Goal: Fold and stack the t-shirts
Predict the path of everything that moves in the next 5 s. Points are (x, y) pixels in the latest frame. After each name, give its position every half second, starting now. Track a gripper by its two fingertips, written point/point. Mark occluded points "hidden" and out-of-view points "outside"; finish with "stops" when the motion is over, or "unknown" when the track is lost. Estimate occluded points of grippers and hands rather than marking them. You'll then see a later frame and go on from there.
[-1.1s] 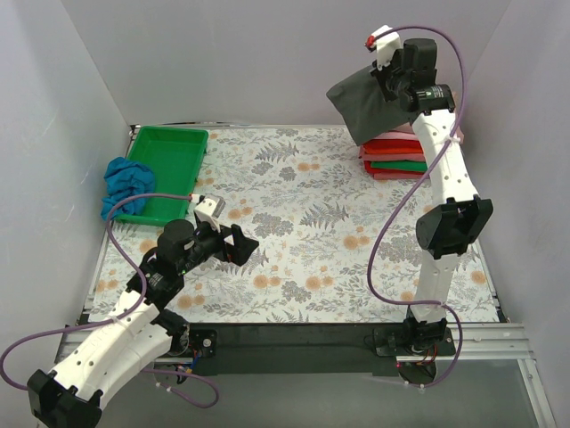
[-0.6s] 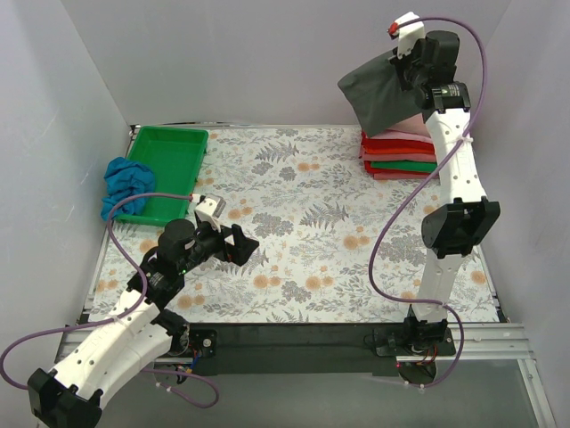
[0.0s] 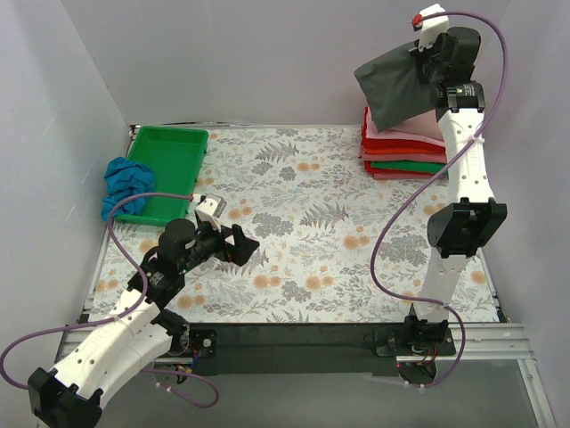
dark grey folded t-shirt: (399, 86) (405, 93) (403, 88) (398, 78) (384, 78) (384, 89) (395, 95) (408, 98) (411, 106) stops
robot's left gripper: (234, 230)/(259, 242) (235, 230)/(260, 242) (235, 230)/(260, 242) (235, 230)/(260, 242) (235, 230)/(260, 242) (235, 230)/(260, 242) (236, 230)/(260, 242) (236, 231)/(261, 243) (237, 231)/(261, 243) (226, 222)/(253, 230) (205, 205)/(237, 200)
robot's right gripper: (424, 60)/(424, 60) (433, 64)/(433, 64) (428, 74)/(428, 74) (423, 49)/(423, 49) (407, 48)/(407, 48) (401, 67)/(401, 67) (425, 69)/(425, 69) (437, 80)/(442, 79) (425, 96)/(449, 88) (390, 119)/(417, 98) (434, 178)/(473, 179)

